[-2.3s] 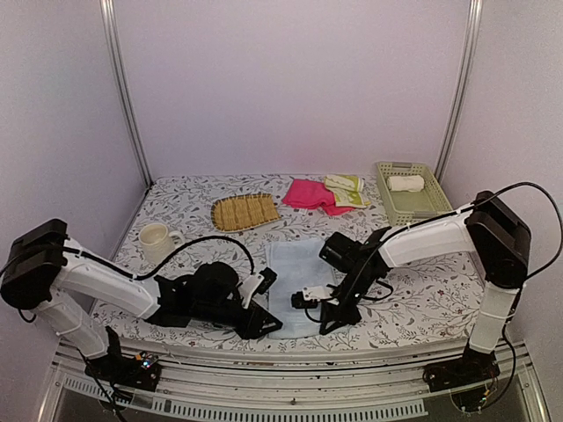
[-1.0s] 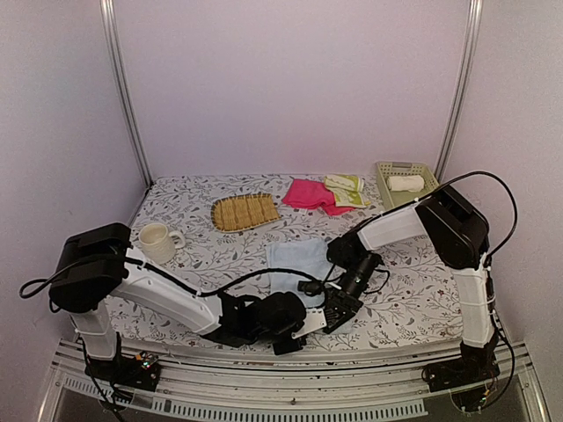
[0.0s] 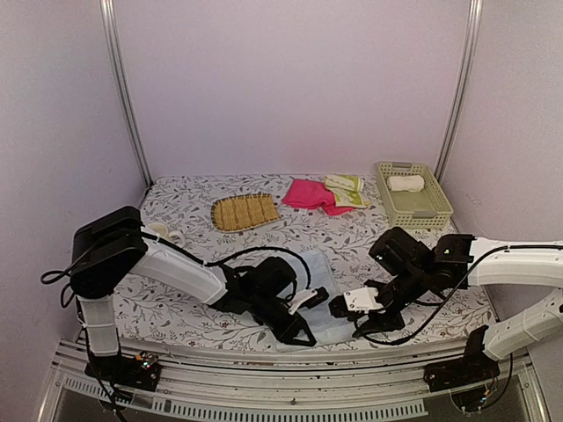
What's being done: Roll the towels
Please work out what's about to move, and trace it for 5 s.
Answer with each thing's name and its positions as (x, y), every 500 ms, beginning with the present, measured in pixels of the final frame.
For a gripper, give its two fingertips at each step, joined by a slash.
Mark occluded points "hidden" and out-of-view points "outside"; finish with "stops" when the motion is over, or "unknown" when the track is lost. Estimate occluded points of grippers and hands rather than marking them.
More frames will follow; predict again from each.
robot's left gripper: (312, 344)/(313, 344) (313, 344)/(314, 345) (297, 329)/(302, 333) (270, 324)/(276, 337) (310, 325)/(314, 342) (315, 332)/(315, 334) (319, 330)/(319, 331) (326, 337)/(327, 337) (321, 336)/(323, 337) (284, 313)/(291, 322) (307, 322)/(313, 342)
robot's right gripper: (354, 335)/(349, 320) (336, 350)/(331, 334) (328, 340)/(327, 337) (328, 330)/(327, 329) (330, 329)/(330, 329) (334, 328)/(333, 326) (365, 308)/(361, 298) (347, 338)/(343, 323) (337, 339)/(335, 335) (332, 337)/(331, 334) (332, 334)/(331, 333)

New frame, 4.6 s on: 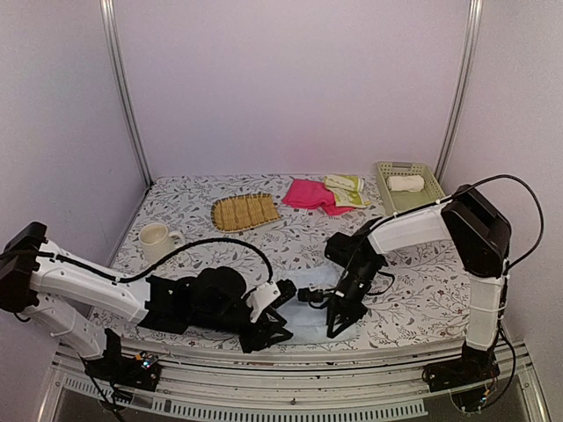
robot's left gripper: (285, 323)/(291, 335) (312, 323)/(317, 343) (316, 331)/(317, 337) (317, 336)/(319, 341) (321, 332)/(323, 334) (322, 332)/(324, 333) (292, 323)/(298, 330) (285, 322)/(292, 335) (309, 321)/(315, 340) (313, 328)/(314, 332) (315, 323)/(316, 325)
robot's right gripper: (331, 335)/(330, 333) (333, 334)/(332, 333) (334, 334)/(333, 332) (364, 281)/(361, 271) (363, 326)/(359, 311) (339, 336)/(335, 323) (332, 336)/(330, 331) (331, 328)/(330, 326) (331, 329)/(331, 328) (339, 321)/(337, 316) (365, 300)/(361, 285)

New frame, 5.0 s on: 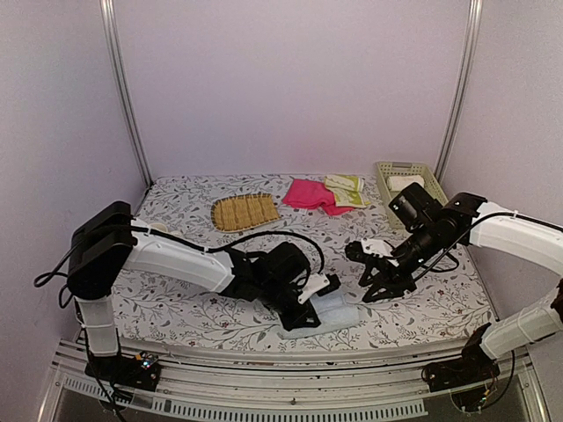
robot's left gripper: (316, 322)/(317, 324) (318, 321)/(319, 321) (314, 319)/(317, 321) (276, 315)/(284, 326) (290, 328)/(298, 347) (304, 324)/(308, 340) (307, 329)/(309, 334) (314, 321)/(316, 323) (318, 321)/(319, 323) (310, 320)/(315, 325) (271, 327)/(278, 337)
robot's right gripper: (364, 300)/(361, 285) (341, 323)/(337, 306) (330, 323)/(329, 316) (325, 335)/(324, 331) (323, 332)/(322, 330) (323, 333)/(323, 331) (338, 296)/(337, 287) (361, 307)/(359, 292) (338, 328)/(334, 310) (327, 324)/(325, 317) (320, 329)/(317, 324)

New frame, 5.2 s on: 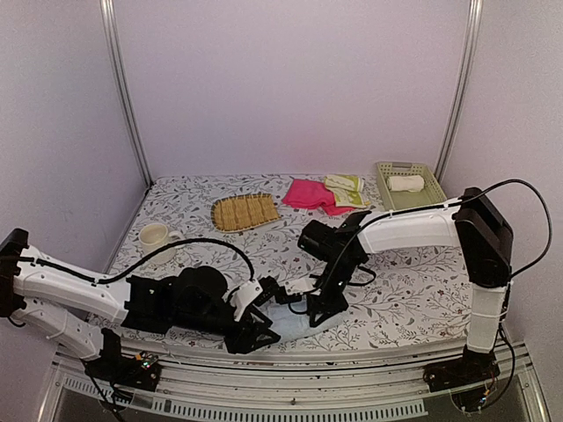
light blue towel: (305, 320) (304, 320) hidden hidden (315, 316) (314, 316) (313, 316) (310, 314) (299, 311) (320, 302) (349, 264)
robot's left gripper: (272, 326)/(279, 339) (294, 319)/(304, 337) (298, 320)/(303, 336) (304, 326)/(306, 331) (311, 316)/(313, 320) (310, 314)/(313, 316) (309, 313)/(311, 313) (306, 309)/(308, 310) (287, 298)/(294, 300) (254, 271)/(263, 274) (252, 276)/(260, 279)
robot's right gripper: (313, 325)/(311, 321) (312, 326)/(311, 323) (313, 328)/(312, 326) (340, 307)/(337, 299) (359, 297)/(357, 285) (345, 316)/(342, 299) (327, 320)/(323, 302) (319, 323)/(313, 305) (305, 316)/(303, 308) (329, 310)/(326, 302) (361, 264)/(360, 256)

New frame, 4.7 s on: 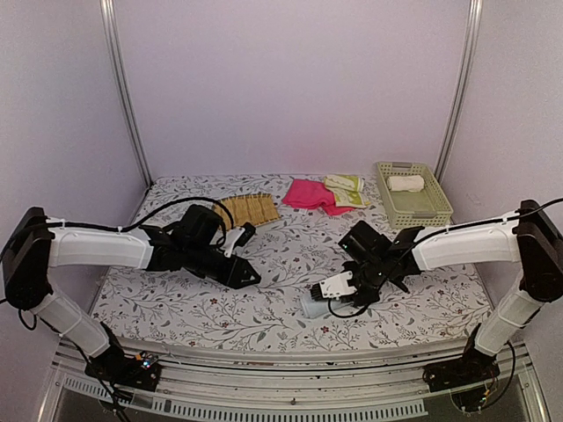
light blue towel: (333, 299) (358, 243) (385, 183) (406, 163) (407, 173) (408, 178) (409, 178) (409, 178) (411, 179) (410, 188) (411, 190)
robot's left gripper: (251, 277)/(259, 280) (252, 276)/(260, 279) (252, 280)/(260, 282) (261, 284)/(269, 286) (268, 283)/(276, 285) (269, 284)/(276, 286) (270, 286)/(277, 287) (271, 286)/(278, 288) stops
robot's right gripper: (343, 298)/(341, 290) (369, 237)/(368, 229) (396, 181)/(397, 174) (413, 165)/(415, 159) (411, 177)/(412, 171) (414, 183)/(415, 174) (415, 183)/(415, 180) (416, 180)/(417, 176) (419, 178)/(420, 173) (415, 193)/(416, 187) (415, 203)/(417, 186)

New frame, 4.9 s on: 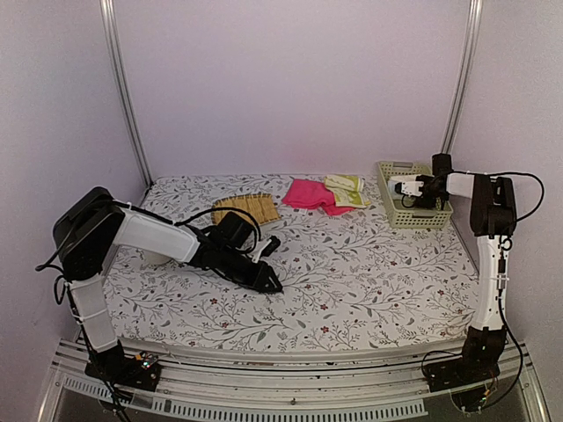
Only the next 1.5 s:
robot's left gripper: (274, 288)/(281, 290) (270, 279)/(277, 281) (228, 230)/(249, 239) (178, 164)/(213, 169)
robot's right gripper: (415, 202)/(416, 186) (422, 190)/(424, 170) (425, 168)/(442, 147) (436, 136)/(460, 131)

